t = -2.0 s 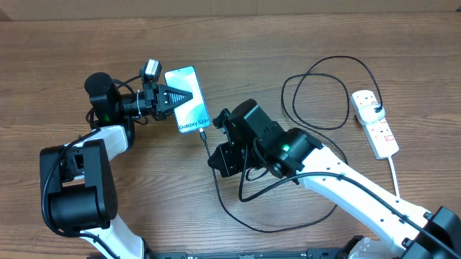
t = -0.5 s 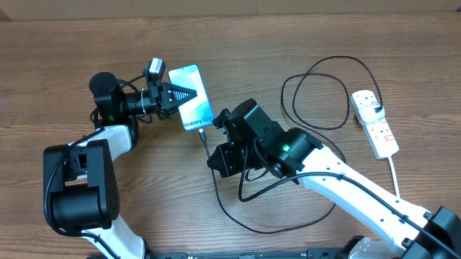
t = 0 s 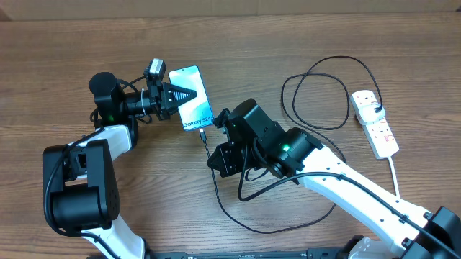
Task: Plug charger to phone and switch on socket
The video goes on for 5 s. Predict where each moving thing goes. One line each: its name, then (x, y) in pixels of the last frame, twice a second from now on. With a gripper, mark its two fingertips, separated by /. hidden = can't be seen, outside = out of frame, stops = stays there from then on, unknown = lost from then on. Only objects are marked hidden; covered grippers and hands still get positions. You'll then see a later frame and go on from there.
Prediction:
robot's right gripper: (211, 163)/(211, 163) (211, 163)/(211, 163) (211, 162)/(211, 162) (211, 162)/(211, 162) (211, 162)/(211, 162) (211, 162)/(211, 162) (211, 162)/(211, 162) (204, 157)/(210, 154) (203, 152)/(215, 148) (206, 143)/(210, 141) (204, 136)/(204, 136)

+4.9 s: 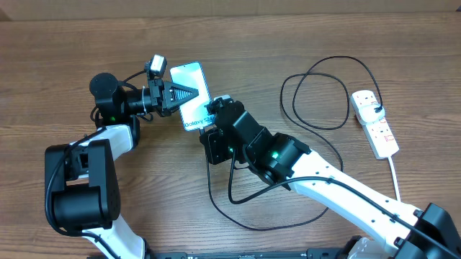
Galaxy smartphone with blue screen: (192, 96) (189, 91) (192, 89) (201, 95) (208, 99) (207, 96) (207, 94) (205, 92) (203, 89) (202, 88) (217, 87)
black charger cable plug: (202, 132) (201, 128) (205, 127) hidden hidden (215, 134) (215, 133) hidden hidden hidden hidden
robot's left gripper: (198, 93)/(198, 92) (196, 88)/(196, 87) (200, 87)/(200, 87) (207, 91)/(207, 91) (214, 98)/(214, 98) (214, 93)/(214, 94) (214, 91)/(214, 91) (212, 90)/(212, 90) (210, 89)/(210, 89) (210, 86)/(210, 86) (215, 88)/(215, 88)
robot's right gripper: (205, 137)/(205, 137) (204, 132)/(204, 132) (207, 130)/(207, 130) (199, 122)/(204, 119) (212, 152)/(230, 142) (210, 147)/(223, 142) (216, 143)/(225, 141) (216, 138)/(216, 138) (214, 136)/(214, 136) (214, 132)/(214, 132) (204, 144)/(219, 137)

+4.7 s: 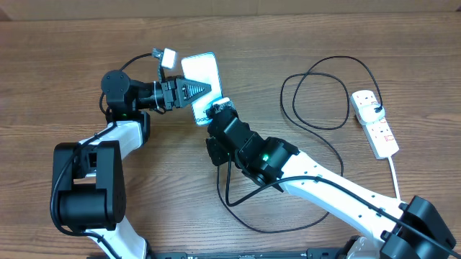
Galaxy smartphone with blue screen: (202, 89) (226, 86) (234, 101) (219, 125) (212, 127) (214, 137) stops
black charger cable plug: hidden hidden (240, 138) (215, 160) (209, 162) (212, 170) stops
robot's left gripper: (211, 87)/(211, 87) (222, 84)/(223, 84) (262, 103)/(263, 103) (211, 116)/(211, 116) (218, 133)/(218, 133) (215, 137)/(219, 136) (209, 139)/(217, 136) (203, 141)/(212, 138) (200, 141)/(209, 138) (194, 142)/(205, 140) (169, 142)/(200, 138)
robot's right gripper: (214, 135)/(215, 135) (205, 149)/(231, 136) (260, 135)/(298, 126) (248, 131)/(286, 123) (243, 129)/(280, 121) (242, 126)/(278, 118) (240, 123)/(276, 115) (238, 120)/(275, 112) (239, 120)/(275, 112) (239, 120)/(276, 112) (253, 116)/(266, 115)

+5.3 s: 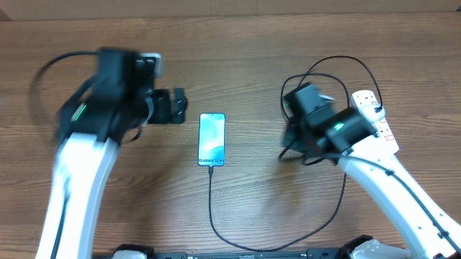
robot's left gripper: (144, 104)/(184, 103) (71, 186)/(123, 173) (69, 223)/(121, 209) (57, 247)/(110, 232) outside/(103, 246) stops
robot's right gripper: (300, 139)/(300, 139) (391, 129)/(391, 129) (394, 128)/(394, 128) (386, 127)/(386, 127) (383, 124)/(383, 124) (383, 122)/(383, 122) (381, 123)/(381, 123) (385, 118)/(385, 118) (383, 120)/(383, 120) (382, 121)/(382, 121) (380, 123)/(380, 123)

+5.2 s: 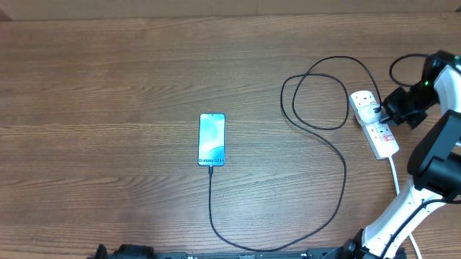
robot's left gripper: outside/(103, 246) outside/(102, 246) outside/(102, 246) outside/(103, 246) outside/(100, 248) outside outside (26, 254)/(74, 224) (86, 156)/(125, 144) (103, 159)/(137, 148) (104, 160)/(138, 149)
robot's right gripper: (383, 121)/(383, 121) (389, 120)/(389, 120) (387, 121)/(387, 121) (381, 122)/(381, 122) (410, 99)/(410, 99) outside outside outside outside outside outside

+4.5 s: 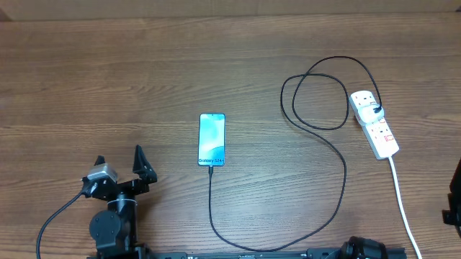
robot's right gripper: outside outside outside outside outside outside outside outside (362, 141)/(402, 135) (332, 144)/(364, 146) (331, 145)/(363, 147)

